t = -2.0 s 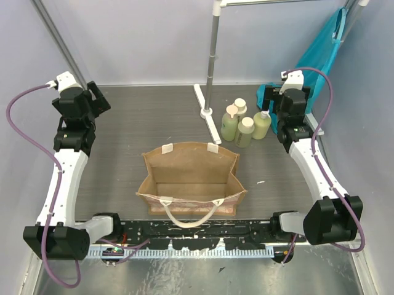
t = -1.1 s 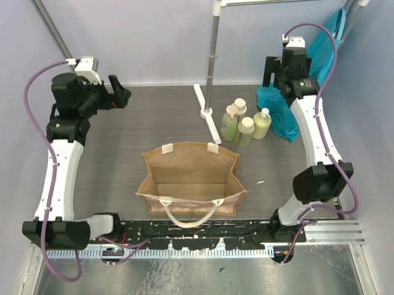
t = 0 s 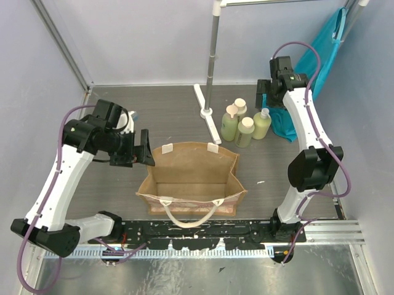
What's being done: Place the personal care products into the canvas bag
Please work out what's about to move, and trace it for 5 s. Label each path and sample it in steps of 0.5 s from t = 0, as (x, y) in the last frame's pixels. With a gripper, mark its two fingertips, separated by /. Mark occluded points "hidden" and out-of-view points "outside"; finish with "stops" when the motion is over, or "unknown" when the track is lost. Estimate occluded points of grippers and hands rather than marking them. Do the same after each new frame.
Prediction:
brown canvas bag: (191, 181) (191, 181) (190, 179) (189, 178) (189, 178) (188, 176) (188, 176) (188, 175) (189, 173) (190, 171) (191, 169)
yellow-green pump bottle: (261, 125) (261, 125) (261, 125) (261, 125) (261, 125) (261, 125) (261, 125) (262, 124) (265, 121) (260, 108) (246, 99)
robot's left gripper: (133, 166)/(154, 164) (139, 168)/(155, 167) (147, 169)/(149, 169) (148, 166)/(150, 166) (148, 164)/(150, 164) (149, 163)/(151, 163) (149, 162)/(151, 162) (150, 159)/(152, 160) (152, 156)/(154, 157) (154, 153)/(156, 154) (158, 149)/(160, 149)
robot's right gripper: (262, 108)/(285, 109) (259, 111)/(281, 112) (258, 113)/(280, 113) (252, 121)/(273, 121) (253, 120)/(271, 121) (253, 121)/(271, 121) (253, 121)/(271, 121) (254, 121)/(272, 121) (257, 118)/(275, 118) (255, 101)/(274, 102) (242, 90)/(261, 90)

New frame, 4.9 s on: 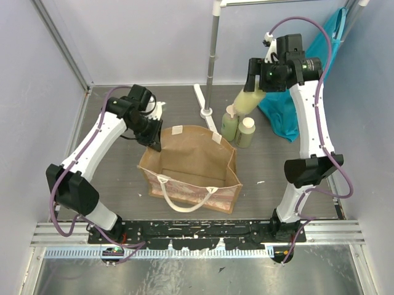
brown canvas bag: (191, 169) (192, 168) (193, 167) (191, 163) (190, 160) stops
yellow-green pump bottle: (249, 99) (218, 103) (192, 130) (205, 157) (211, 169) stops
robot's left gripper: (158, 149)/(160, 150) (161, 146)/(162, 147) (162, 142)/(164, 143) (161, 138)/(162, 139) (160, 135)/(162, 136) (158, 135)/(160, 135) stops
robot's right gripper: (245, 90)/(264, 90) (213, 94)/(230, 92) (186, 123)/(203, 116) (196, 161)/(211, 150) (207, 170)/(221, 159) (212, 163)/(218, 158) (202, 160)/(219, 146) (208, 127)/(229, 118) (230, 109)/(253, 108) (238, 119)/(260, 120) (236, 133)/(256, 133)

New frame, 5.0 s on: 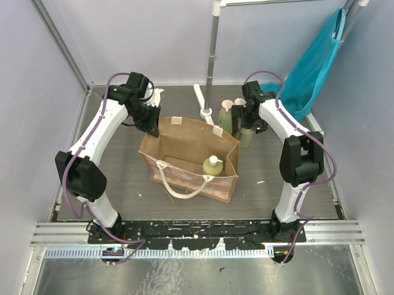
olive bottle with cream cap: (246, 133) (246, 133) (255, 116) (240, 93) (209, 100) (194, 130) (199, 148) (201, 158) (200, 161) (199, 162) (193, 165)
robot's right gripper: (236, 133)/(256, 133) (239, 136)/(255, 135) (247, 118)/(265, 117) (240, 83)/(259, 82) (207, 100)/(222, 96) (192, 136)/(206, 129) (192, 150)/(207, 143) (194, 158)/(210, 152) (196, 162)/(211, 155) (195, 163)/(212, 155) (188, 145)/(208, 136)

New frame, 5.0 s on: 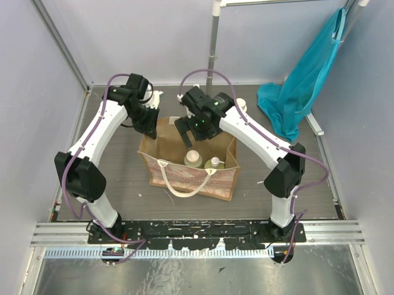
green bottle with peach pump: hidden (225, 119) (225, 119) (225, 119) (225, 119) (224, 119) (229, 121) (236, 114) (235, 108) (200, 118) (185, 136)
robot's left gripper: (153, 137)/(154, 137) (152, 136)/(154, 137) (152, 136)/(153, 136) (151, 136)/(153, 136) (151, 136)/(153, 137) (139, 134)/(159, 139) (138, 134)/(158, 139) stops
robot's right gripper: (188, 147)/(209, 138) (218, 108)/(242, 103) (218, 108)/(240, 107) (213, 113)/(233, 112) (214, 116)/(232, 115) (217, 117)/(230, 115) (222, 119)/(236, 117) (233, 99)/(249, 97) (231, 91)/(248, 89) (193, 111)/(207, 106) (175, 132)/(186, 125)

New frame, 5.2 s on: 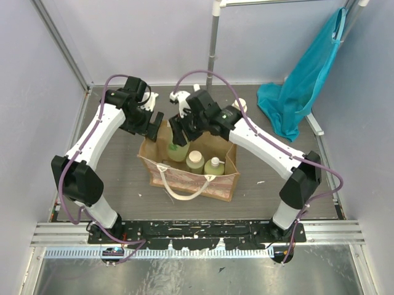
green bottle with peach pump: (179, 143) (180, 149) (180, 157) stops
robot's right gripper: (175, 141)/(186, 133) (177, 146)/(188, 137) (174, 153)/(185, 143) (174, 157)/(184, 148) (170, 146)/(187, 132) (200, 110)/(223, 101) (228, 104)/(250, 103) (230, 100)/(251, 101) (229, 111)/(248, 111) (230, 114)/(245, 113) (231, 114)/(246, 113)

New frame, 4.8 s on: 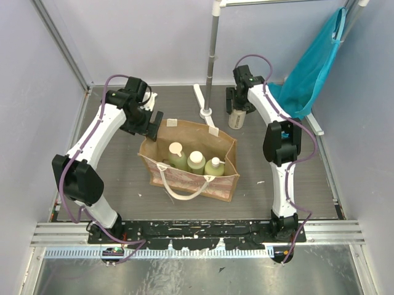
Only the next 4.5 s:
beige bottle: (238, 114) (240, 109) (226, 93) (199, 114) (189, 145) (187, 162) (190, 170) (188, 175) stops
robot's right gripper: (230, 114)/(246, 113) (231, 107)/(247, 106) (225, 84)/(241, 82) (190, 116)/(202, 107) (182, 151)/(193, 140) (178, 166)/(188, 154) (183, 177)/(193, 164) (181, 179)/(192, 165) (180, 177)/(192, 162) (176, 167)/(190, 151)

